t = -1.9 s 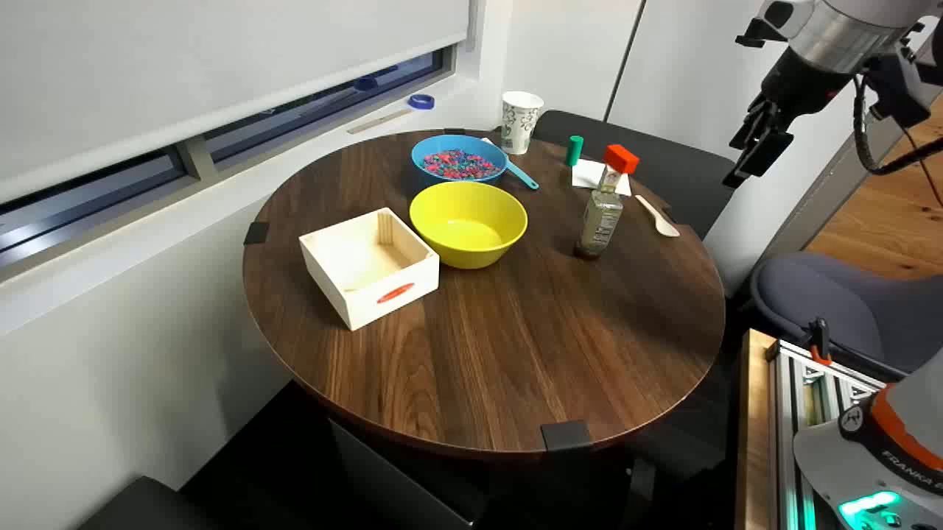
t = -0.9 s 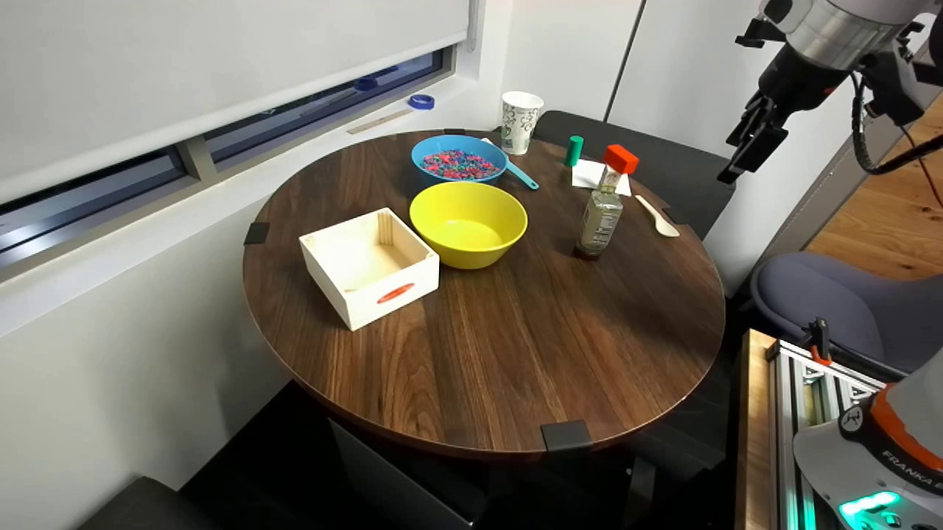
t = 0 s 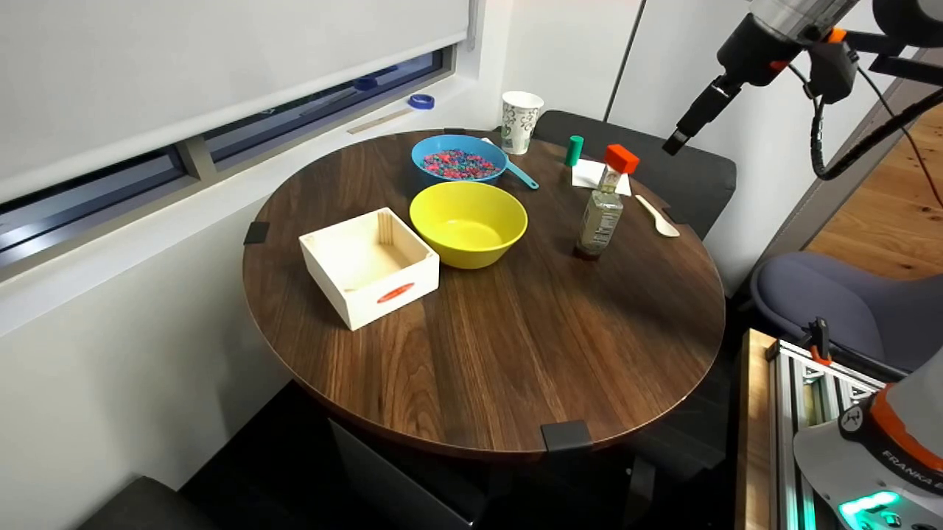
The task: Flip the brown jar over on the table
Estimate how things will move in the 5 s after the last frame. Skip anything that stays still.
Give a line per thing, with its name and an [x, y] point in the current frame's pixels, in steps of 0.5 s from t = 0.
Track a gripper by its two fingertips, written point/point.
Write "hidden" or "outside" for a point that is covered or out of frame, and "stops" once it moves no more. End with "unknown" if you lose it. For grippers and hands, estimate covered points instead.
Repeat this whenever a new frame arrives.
gripper: [687, 132]/[668, 152] [687, 131]/[668, 151] [687, 131]/[668, 151] [680, 144]/[654, 159] [664, 160]/[626, 159] [662, 189]/[620, 180] [655, 197]/[610, 189] [633, 205]/[587, 195] [622, 217]/[575, 207] [622, 224]/[573, 216] [607, 230]/[578, 225]

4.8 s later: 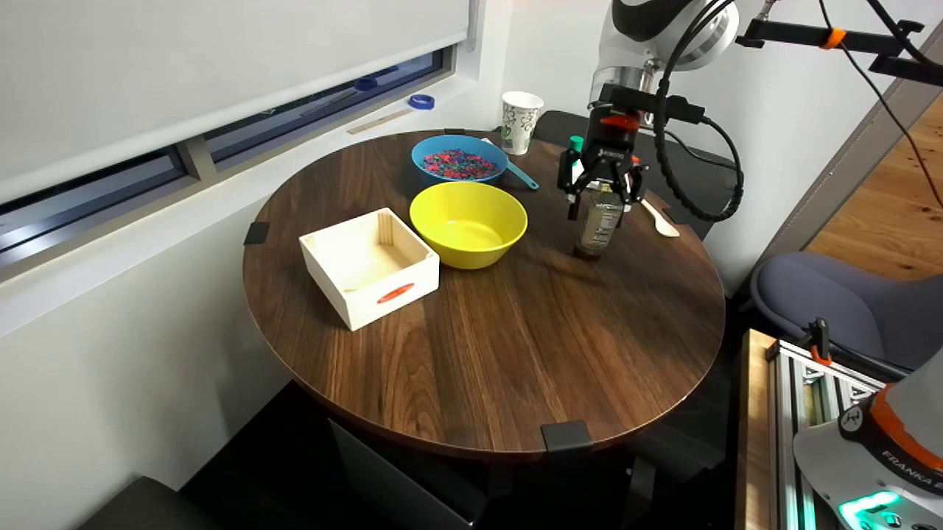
gripper: [615, 227]/[575, 221] [605, 231]/[579, 227] [605, 232]/[579, 231] [616, 221]/[589, 227] [624, 215]/[596, 224] [603, 214]/[575, 218] [601, 226]/[574, 229] stops

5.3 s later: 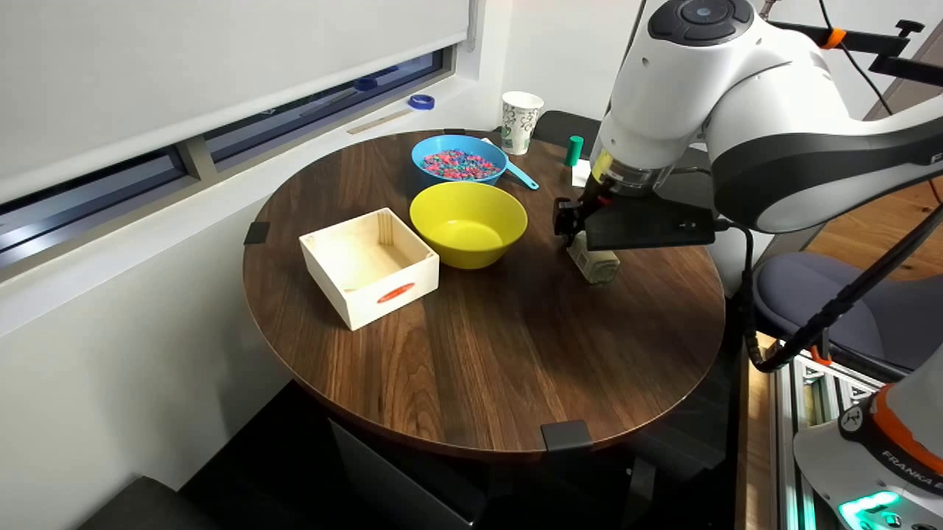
gripper: [610, 238]/[569, 240] [614, 223]/[561, 226] [615, 204]/[565, 204] [616, 210]/[566, 208] [622, 227]/[577, 219] [639, 233]/[596, 229] [618, 230]/[577, 228] [603, 233]/[563, 230] [604, 242]/[568, 242] [593, 247]/[572, 247] [589, 238]/[567, 239]

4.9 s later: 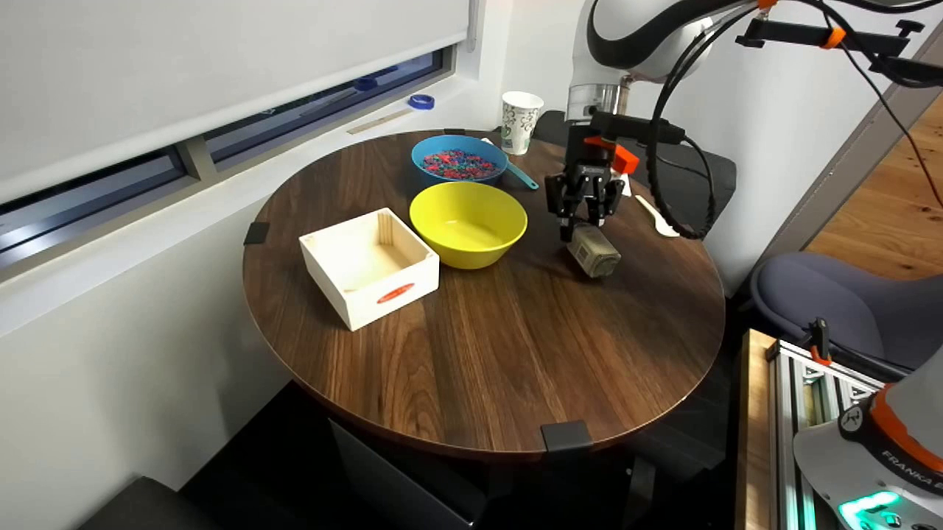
spice jar with brown lid: [591, 247] [580, 228] [569, 219] [572, 207] [577, 206] [586, 205] [589, 207] stops
gripper: [591, 241]/[569, 242] [582, 215]/[558, 218] [573, 202]/[549, 206] [582, 190]/[555, 193] [587, 187]/[559, 188] [596, 186]/[568, 185] [604, 189]/[576, 188] [602, 193]/[575, 192] [610, 190]/[563, 188] [611, 169]/[557, 163] [619, 144]/[564, 130]

